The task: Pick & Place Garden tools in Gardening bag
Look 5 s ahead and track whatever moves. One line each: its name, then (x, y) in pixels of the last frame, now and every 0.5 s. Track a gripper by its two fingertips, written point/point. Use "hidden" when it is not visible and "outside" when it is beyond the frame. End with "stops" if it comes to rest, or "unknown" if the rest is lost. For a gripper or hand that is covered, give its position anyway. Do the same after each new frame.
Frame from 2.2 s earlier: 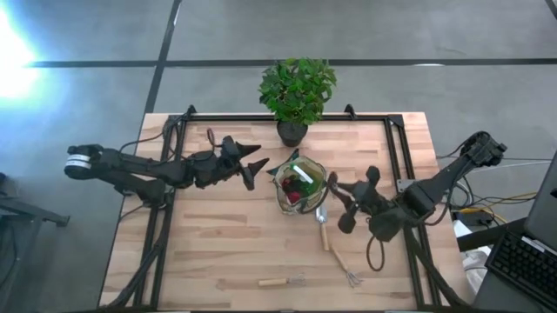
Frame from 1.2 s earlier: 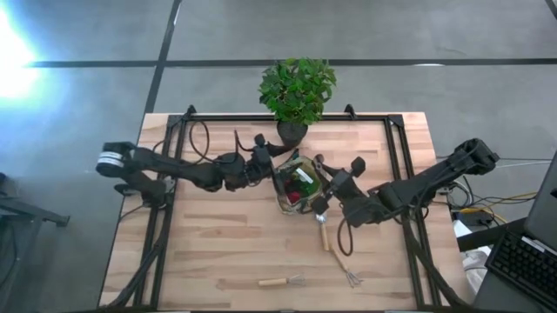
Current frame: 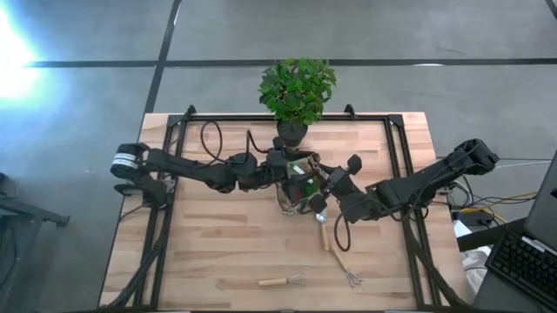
robot's left gripper: (314, 153)/(319, 171) (315, 154)/(319, 167) (317, 160)/(317, 161) (317, 161)/(317, 161) (314, 162)/(314, 162) (312, 163)/(313, 163) (303, 177)/(303, 177) (282, 181)/(282, 181) (275, 186)/(275, 186) (280, 193)/(280, 194) (286, 194)/(286, 194)
robot's right gripper: (312, 167)/(315, 164) (310, 170)/(313, 167) (310, 170)/(312, 168) (310, 171)/(314, 166) (321, 167)/(329, 158) (339, 168)/(347, 161) (341, 170)/(347, 165) stops

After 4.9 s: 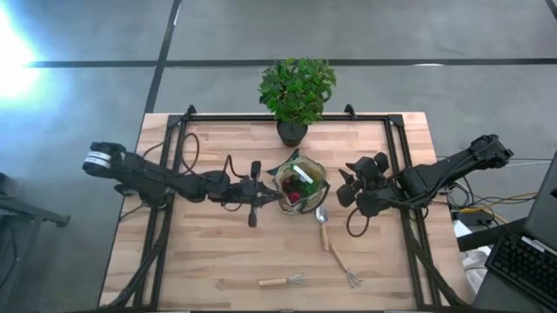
robot's left gripper: (285, 196)/(285, 196) (288, 194)/(288, 195) (290, 198)/(290, 198) (286, 211)/(286, 212) (285, 209)/(285, 209) (292, 213)/(292, 213) (292, 213)/(292, 214) (293, 207)/(291, 212) (291, 197)/(287, 213) (277, 184)/(276, 201) (258, 156)/(265, 171)

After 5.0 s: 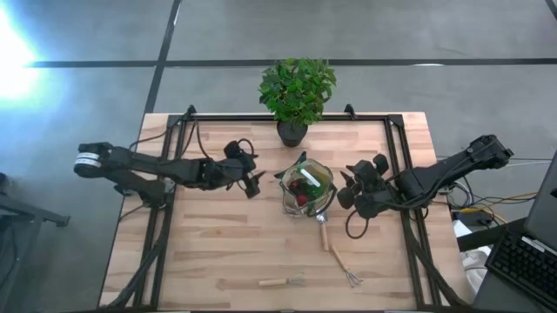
wooden-handled trowel: (323, 228) (323, 228) (323, 228) (323, 228) (323, 228) (323, 228) (323, 228) (323, 228) (323, 227) (325, 225) (336, 220)
robot's left gripper: (258, 156)/(265, 171) (259, 161)/(261, 165) (259, 162)/(259, 162) (257, 157)/(257, 157) (260, 150)/(260, 150) stops
robot's right gripper: (341, 172)/(346, 168) (341, 185)/(344, 181) (338, 210)/(340, 206) (343, 231)/(345, 227) (344, 257)/(348, 252) (326, 235)/(331, 232) (322, 227)/(328, 224) (319, 230)/(326, 227) (322, 227)/(327, 225) (325, 228)/(327, 227) (342, 223)/(344, 222)

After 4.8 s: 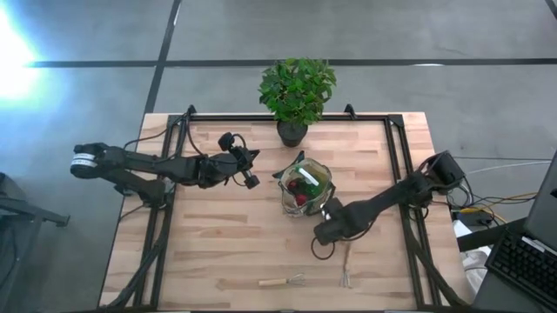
wooden-handled trowel: (330, 223) (346, 217) (351, 196) (339, 192) (331, 192) (328, 196) (325, 195) (324, 192) (319, 192) stops
robot's right gripper: (334, 225)/(336, 224) (354, 220)/(357, 219) (348, 201)/(350, 199) (331, 192)/(333, 190) (326, 194)/(328, 192) (323, 199)/(325, 197) (322, 195)/(324, 193) (319, 190)/(322, 189) (316, 188)/(318, 187) (315, 188)/(317, 187) (312, 192)/(314, 191)

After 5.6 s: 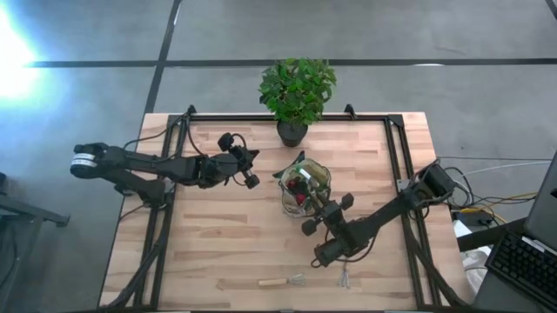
wooden-handled trowel: (313, 195) (313, 195) (311, 198) (311, 203) (308, 205) stops
robot's left gripper: (258, 151)/(258, 151) (258, 151)/(258, 151) (258, 151)/(258, 152) (257, 151)/(258, 152) (257, 151)/(258, 152) (257, 151)/(258, 152) (257, 151)/(258, 152) (258, 153)/(258, 154) (263, 176)/(263, 178) (265, 196)/(263, 206) (269, 213)/(266, 223)
robot's right gripper: (312, 195)/(314, 193) (308, 197)/(314, 193) (303, 202)/(311, 195) (308, 206)/(314, 201) (312, 209)/(316, 205) (315, 214)/(317, 211) (330, 225)/(334, 219) (350, 239)/(353, 235) (358, 222)/(360, 219) (360, 218)/(362, 215) (361, 215)/(363, 213)

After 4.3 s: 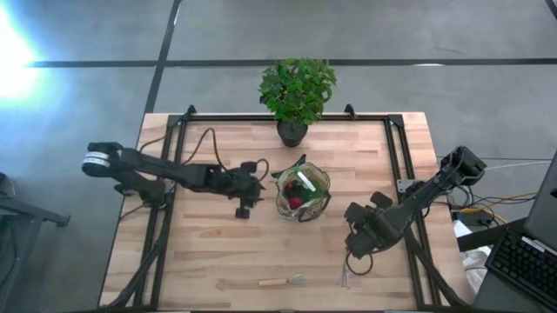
tan gardening bag: (303, 190) (303, 190) (303, 190) (303, 190) (303, 190) (305, 193) (301, 199) (299, 198) (296, 199) (293, 201) (292, 200)
wooden-handled trowel: (306, 207) (306, 207) (306, 207) (306, 207) (306, 207) (308, 211) (306, 218) (305, 219) (303, 220) (300, 222) (299, 221)
robot's left gripper: (265, 190)/(264, 199) (269, 209)/(267, 219) (272, 207)/(269, 217) (275, 199)/(272, 208) (280, 199)/(277, 208) (278, 204)/(274, 211) (272, 206)/(272, 206) (268, 207)/(268, 208) (268, 208)/(268, 208) (262, 210)/(262, 210) (262, 207)/(260, 210)

